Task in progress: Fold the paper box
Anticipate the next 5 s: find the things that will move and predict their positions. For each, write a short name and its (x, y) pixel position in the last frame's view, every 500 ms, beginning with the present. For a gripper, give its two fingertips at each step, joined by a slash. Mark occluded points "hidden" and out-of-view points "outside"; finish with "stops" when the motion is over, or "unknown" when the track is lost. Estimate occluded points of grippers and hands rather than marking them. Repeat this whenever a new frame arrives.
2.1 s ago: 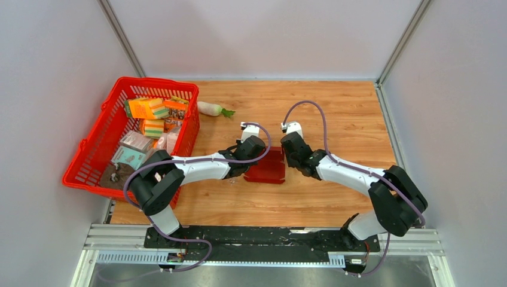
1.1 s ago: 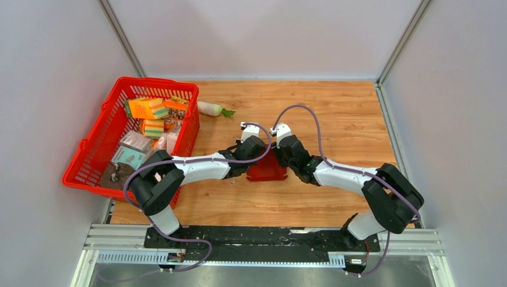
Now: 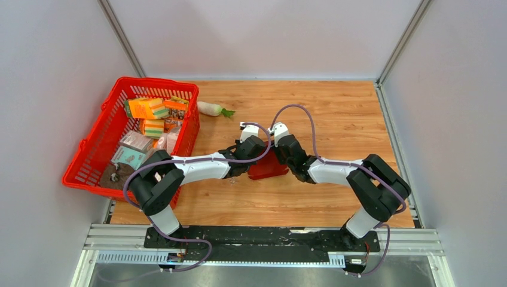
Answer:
robot's left gripper: (248, 153)/(248, 153) (250, 154)/(250, 154) (249, 154)/(249, 154) (250, 153)/(250, 153) (244, 158)/(257, 159) (236, 158)/(247, 160) (246, 158)/(256, 162) (262, 169)/(272, 180) (262, 169)/(268, 182) (264, 173)/(265, 176) (264, 171)/(264, 171)
robot's right gripper: (278, 150)/(282, 148) (278, 148)/(283, 146) (279, 145)/(279, 145) (279, 146)/(282, 145) (284, 160)/(305, 158) (292, 172)/(305, 176) (287, 175)/(295, 177) (284, 172)/(284, 172) (283, 171)/(283, 171) (283, 173)/(283, 173) (293, 149)/(310, 158)

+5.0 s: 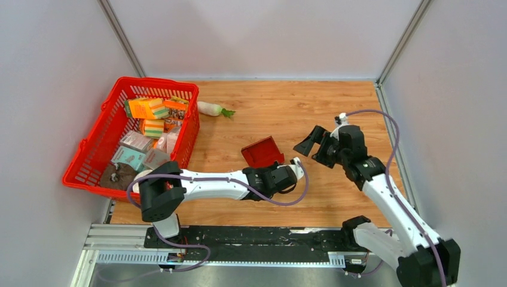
red paper box: (263, 155) (255, 158) (261, 158) (258, 164) (260, 165) (262, 165) (267, 164) (272, 165) stops
robot's left gripper: (264, 170)/(264, 170) (262, 158)/(262, 158) (264, 152)/(264, 152) (263, 153)/(263, 153) (245, 161)/(255, 155) (236, 161)/(247, 164) (246, 156)/(251, 158) (250, 170)/(257, 172) (247, 166)/(253, 166) (248, 168)/(253, 169) (248, 170)/(253, 171)
robot's right gripper: (295, 148)/(312, 156) (301, 158)/(323, 163) (284, 172)/(304, 169) (268, 171)/(287, 162) (271, 170)/(291, 161) (279, 175)/(300, 169) (284, 182)/(305, 179) (290, 178)/(309, 179) (286, 173)/(295, 173) (287, 171)/(292, 171) (286, 173)/(288, 173)

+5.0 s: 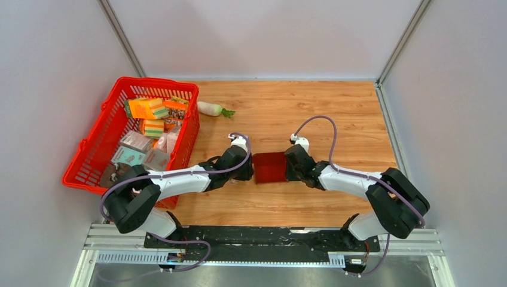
small clear plastic bag: (231, 177) hidden hidden hidden hidden (231, 177) (231, 177) hidden hidden (260, 184) (260, 188)
robot's left gripper: (248, 170)/(253, 171) (242, 170)/(247, 170) (239, 170)/(243, 171) (236, 171)/(246, 172) (228, 162)/(239, 164) (220, 176)/(235, 174) (227, 181)/(237, 179) (226, 179)/(227, 179) (241, 175)/(241, 175) (262, 163)/(266, 163) (236, 166)/(246, 167)
robot's right gripper: (287, 173)/(288, 173) (284, 168)/(285, 167) (280, 170)/(287, 169) (281, 169)/(292, 168) (287, 163)/(302, 161) (290, 169)/(305, 167) (292, 173)/(308, 171) (293, 174)/(309, 172) (294, 174)/(309, 172) (295, 174)/(311, 173) (277, 191)/(293, 186)

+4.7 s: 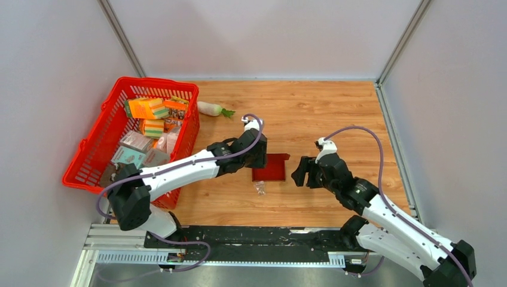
small clear plastic bag: (260, 188) (260, 188) hidden hidden hidden (258, 197) hidden hidden hidden hidden (273, 170)
robot's left gripper: (259, 159)/(266, 160) (223, 176)/(233, 176) (211, 173)/(222, 174) (211, 174)/(221, 174) (211, 175)/(221, 175) (214, 175)/(224, 176) (214, 175)/(224, 175) (213, 175)/(223, 175) (213, 175)/(224, 176) (227, 175)/(238, 177) (244, 160)/(252, 164)
robot's right gripper: (293, 175)/(308, 174) (258, 191)/(275, 186) (254, 194)/(269, 190) (256, 194)/(266, 192) (258, 192)/(262, 191) (257, 187)/(263, 185) (252, 197)/(266, 192) (255, 197)/(258, 197) (259, 177)/(260, 176) (280, 163)/(296, 160) (283, 156)/(296, 152)

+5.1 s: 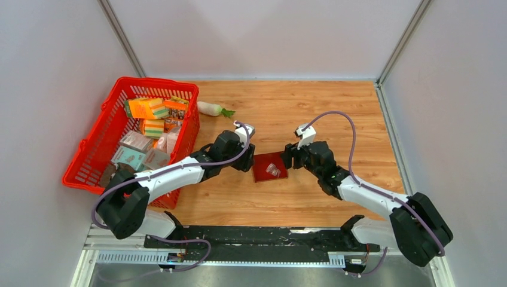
red paper box: (269, 166) (269, 165) (266, 162) (263, 161) (261, 159) (261, 160) (261, 165) (261, 168) stops
small clear plastic bag: (273, 170) (272, 169) (269, 168) (265, 166) (264, 163) (266, 162) hidden hidden hidden hidden hidden
robot's left gripper: (245, 158)/(254, 162) (251, 156)/(253, 157) (249, 154)/(249, 154) (245, 149)/(245, 149) (247, 148)/(247, 148) (247, 151)/(247, 151) (246, 160)/(246, 160) (245, 166)/(245, 166) (244, 172)/(244, 172) (241, 175)/(242, 175) (230, 183)/(236, 185)
robot's right gripper: (280, 154)/(292, 149) (282, 155)/(288, 151) (282, 153)/(283, 153) (278, 154)/(278, 154) (278, 152)/(278, 152) (276, 157)/(276, 157) (276, 164)/(276, 164) (275, 175)/(289, 174) (276, 161)/(292, 167) (267, 171)/(281, 174) (267, 175)/(280, 177)

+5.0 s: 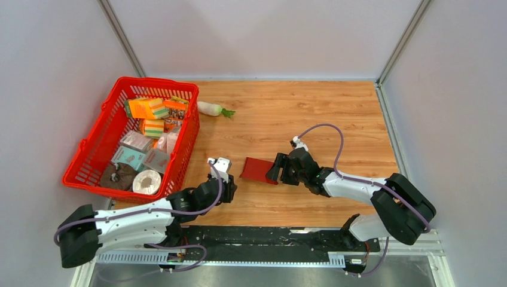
robot's left gripper: (230, 183)/(236, 185) (234, 171)/(244, 172) (242, 175)/(245, 175) (239, 174)/(245, 175) (233, 172)/(245, 171) (239, 173)/(251, 171) (247, 171)/(253, 169) (242, 170)/(254, 167) (244, 172)/(256, 168) (249, 172)/(259, 168) (252, 173)/(262, 169)
robot's right gripper: (267, 175)/(280, 177) (270, 177)/(276, 177) (272, 176)/(274, 176) (273, 177)/(278, 177) (274, 168)/(279, 169) (277, 167)/(279, 168) (280, 170)/(284, 171) (282, 167)/(291, 169) (279, 170)/(283, 170) (282, 168)/(283, 169) (284, 166)/(285, 167)

